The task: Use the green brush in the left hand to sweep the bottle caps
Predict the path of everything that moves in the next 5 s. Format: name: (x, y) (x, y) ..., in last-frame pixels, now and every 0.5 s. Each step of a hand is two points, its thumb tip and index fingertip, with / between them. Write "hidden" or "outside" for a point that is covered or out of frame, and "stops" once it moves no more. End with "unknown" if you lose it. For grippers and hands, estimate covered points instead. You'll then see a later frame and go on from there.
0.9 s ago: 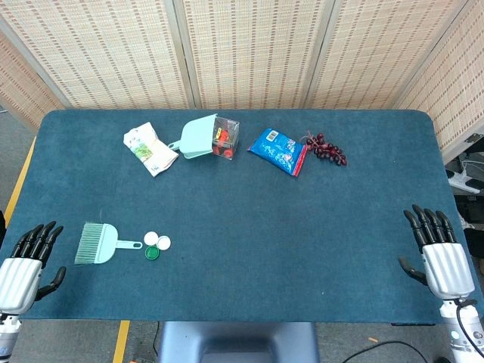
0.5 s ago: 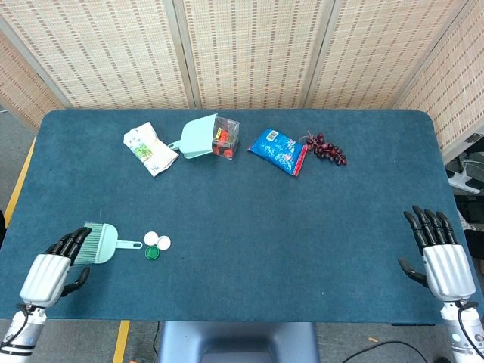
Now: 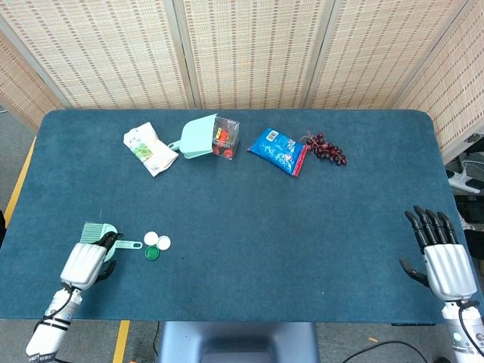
mint green hand brush: (105, 244) (105, 244) (105, 244) (102, 245) (109, 237) (118, 235) (138, 242) (161, 243) (189, 240) (163, 230) (119, 238)
white bottle cap: (150, 238) (150, 238) (150, 238) (150, 238) (150, 238) (150, 238) (150, 238) hidden (197, 221) stops
white bottle cap: (163, 243) (163, 243) (163, 243) (163, 243) (163, 243) (163, 243) (164, 243) (171, 242) (192, 244) (200, 244) (200, 244)
green bottle cap: (152, 253) (152, 253) (152, 253) (152, 253) (152, 253) (152, 253) (153, 253) (163, 254) (188, 258) (198, 260) (198, 260)
left robot hand: (114, 262)/(121, 234) (119, 259)/(126, 235) (122, 256)/(129, 236) (121, 253)/(126, 237) (122, 244)/(124, 227) (123, 236)/(122, 221) (143, 242)/(142, 228) (165, 243)/(165, 228) (193, 242)/(194, 226) (168, 233)/(169, 218) (129, 242)/(131, 228)
right robot hand: (401, 259)/(406, 212) (403, 260)/(408, 212) (404, 260)/(411, 212) (404, 261)/(411, 212) (403, 260)/(409, 212) (403, 261)/(409, 213) (404, 261)/(411, 213) (405, 261)/(412, 212) (409, 259)/(417, 210) (407, 260)/(415, 211) (401, 262)/(406, 213)

